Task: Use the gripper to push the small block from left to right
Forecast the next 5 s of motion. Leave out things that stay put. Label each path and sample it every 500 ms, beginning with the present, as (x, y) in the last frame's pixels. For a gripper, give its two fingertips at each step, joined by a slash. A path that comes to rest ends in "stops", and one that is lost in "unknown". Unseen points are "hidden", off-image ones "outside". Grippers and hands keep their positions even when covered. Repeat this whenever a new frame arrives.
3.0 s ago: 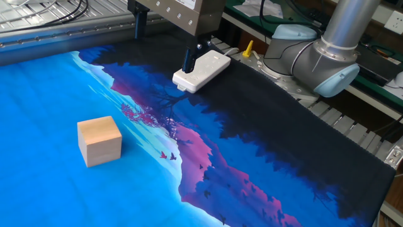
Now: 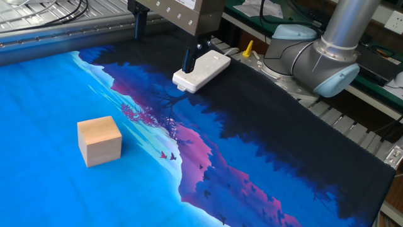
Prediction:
gripper: (188, 70)/(142, 40) (188, 70)/(142, 40) (188, 70)/(142, 40) (166, 55)/(163, 53) (166, 55)/(164, 53) (162, 51)/(160, 49) (166, 57)/(139, 38) (168, 63)/(120, 33) (156, 60)/(118, 34) (134, 47)/(131, 44) (156, 49)/(153, 47)

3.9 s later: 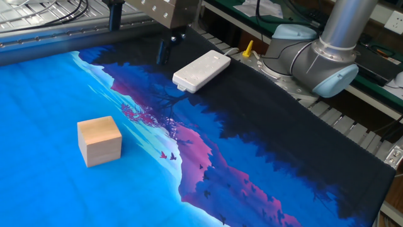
gripper: (159, 60)/(120, 36) (144, 54)/(122, 38) (146, 49)/(143, 47) (170, 56)/(154, 45) (175, 64)/(128, 42) (162, 60)/(123, 40) (144, 46)/(142, 45) (156, 47)/(153, 46) (162, 44)/(159, 43) (174, 64)/(131, 40) (163, 64)/(126, 45)

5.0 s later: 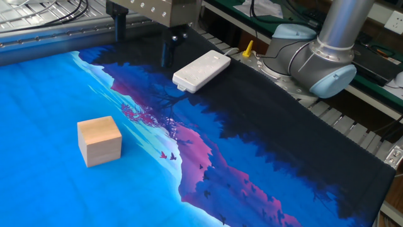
gripper: (162, 64)/(125, 45) (145, 56)/(126, 43) (135, 49)/(132, 47) (127, 46)/(125, 44) (113, 44)/(110, 42) (101, 42)/(98, 40) (99, 44)/(96, 42) (101, 46)/(98, 44) (102, 47)/(99, 45) (105, 49)/(102, 47) (110, 49)/(107, 48)

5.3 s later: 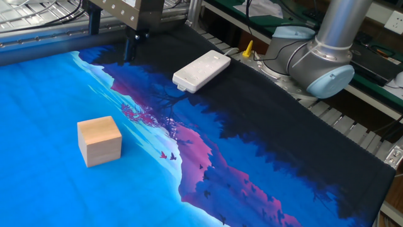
gripper: (113, 49)/(110, 47) (100, 64)/(97, 62) (77, 77)/(74, 75) (79, 82)/(76, 80) (93, 81)/(91, 79) (91, 78)/(89, 76) (80, 81)/(78, 79) (77, 88)/(75, 87) (73, 97)/(71, 95) (70, 103)/(68, 101) (70, 107)/(69, 105)

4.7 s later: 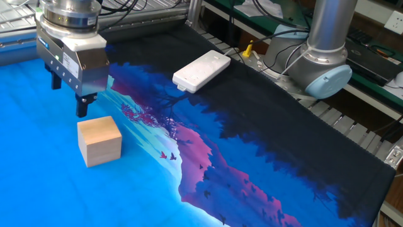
wooden block: (100, 141) (100, 141) (100, 141) (100, 144) (103, 148) (104, 148) (105, 149) (106, 150) (110, 153) (115, 158) (122, 163)
gripper: (70, 104)/(68, 102) (71, 108)/(69, 106) (72, 110)/(70, 109) (73, 115)/(71, 113) (76, 120)/(75, 118) (76, 120)/(74, 118) (73, 120)/(71, 118) (75, 123)/(72, 121) (76, 126)/(74, 124) (80, 132)/(77, 130) (86, 139)/(83, 138)

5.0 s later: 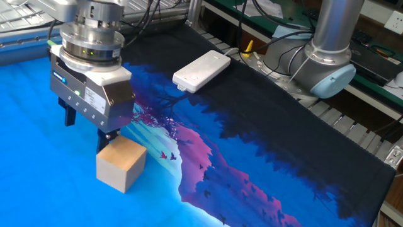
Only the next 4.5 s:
wooden block: (122, 163) (128, 168) (140, 175) (154, 182) (161, 183) (166, 186) (171, 188) (175, 191) stops
gripper: (86, 140)/(84, 138) (93, 145)/(91, 143) (102, 150)/(100, 148) (115, 159)/(113, 157) (124, 160)/(121, 158) (126, 156)/(123, 153) (131, 156)/(129, 154) (140, 163)/(137, 161) (136, 163)/(133, 160) (119, 148)/(116, 145)

